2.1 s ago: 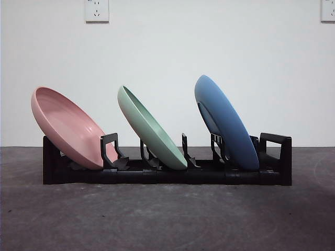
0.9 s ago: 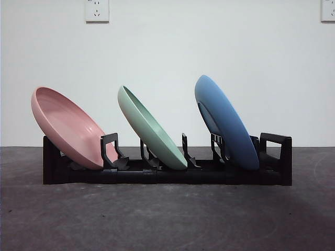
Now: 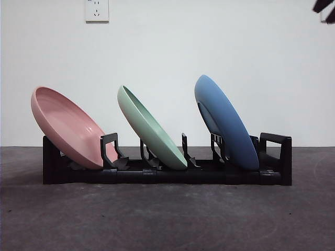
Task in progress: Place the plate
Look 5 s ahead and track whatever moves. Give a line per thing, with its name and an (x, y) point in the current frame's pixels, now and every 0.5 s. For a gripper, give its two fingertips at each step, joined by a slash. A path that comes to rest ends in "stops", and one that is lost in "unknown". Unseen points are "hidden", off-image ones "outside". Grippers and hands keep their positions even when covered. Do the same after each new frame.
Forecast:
blue plate: (226, 123) (226, 123) (226, 123) (225, 122) (220, 87) (214, 35) (234, 13) (244, 102) (168, 179) (171, 203) (165, 209)
right gripper: (315, 11)/(327, 23) (236, 27)/(262, 47) (194, 65)/(216, 76) (198, 82)/(208, 85) outside outside outside (242, 80)/(248, 73) (172, 202)/(177, 188) (174, 231)/(176, 213) (168, 173)/(178, 162)

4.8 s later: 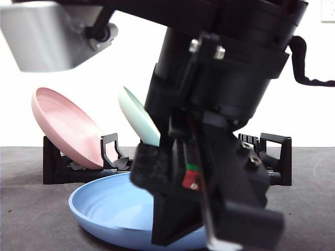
pink plate: (74, 129) (74, 129) (74, 129) (74, 129) (73, 128) (63, 110) (51, 72) (34, 59) (28, 79) (47, 129) (100, 166)
left gripper: outside outside (10, 66)/(41, 56) (22, 89)/(51, 83) (34, 98)/(47, 98) (26, 79)/(34, 81) (7, 45)/(12, 45) outside outside outside (13, 149)/(25, 148)
right gripper: (159, 244)/(162, 223) (180, 86)/(197, 88) (234, 35)/(257, 43) (261, 40)/(284, 48) (265, 44)/(288, 51) (268, 46)/(291, 54) (270, 47)/(293, 55) (272, 49)/(295, 56) stops

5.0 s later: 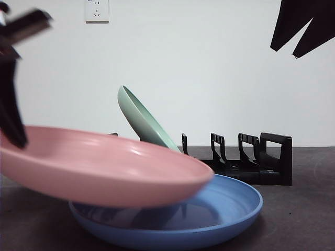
pink plate: (98, 166) (134, 179) (163, 191) (164, 199) stops
green plate: (151, 129) (151, 129) (151, 129) (151, 129) (151, 129) (151, 129) (151, 129) (151, 129) (150, 125) (146, 86) (147, 51)
left gripper: (12, 149)/(23, 147) (49, 161)/(60, 161) (72, 175)/(91, 174) (39, 164)/(87, 152) (7, 78)/(56, 60) outside outside outside outside outside outside
right gripper: (273, 50)/(296, 57) (275, 51)/(297, 58) (276, 51)/(298, 59) (270, 47)/(292, 55) (232, 35)/(254, 45) (151, 39)/(176, 50) (111, 65)/(142, 73) (108, 94)/(135, 97) (114, 98)/(127, 97) (116, 56)/(121, 54) (117, 19)/(123, 15)

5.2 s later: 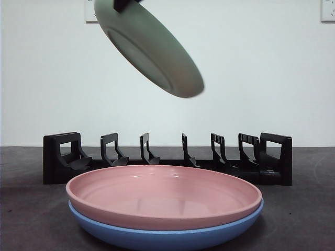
green plate: (149, 44) (177, 54) (188, 110) (157, 163) (164, 190) stops
right gripper: (118, 11)/(124, 8) (172, 41)/(176, 34) (191, 106)/(194, 98) (155, 169)/(158, 159) (158, 199)/(163, 188) (160, 75)/(176, 75) (285, 74)/(297, 73) (305, 62)/(312, 62) stops

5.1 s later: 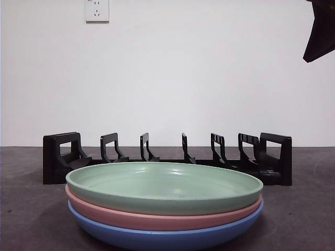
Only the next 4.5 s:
right gripper: (306, 61)/(310, 61) (328, 39)/(330, 39) outside outside outside outside outside outside outside outside

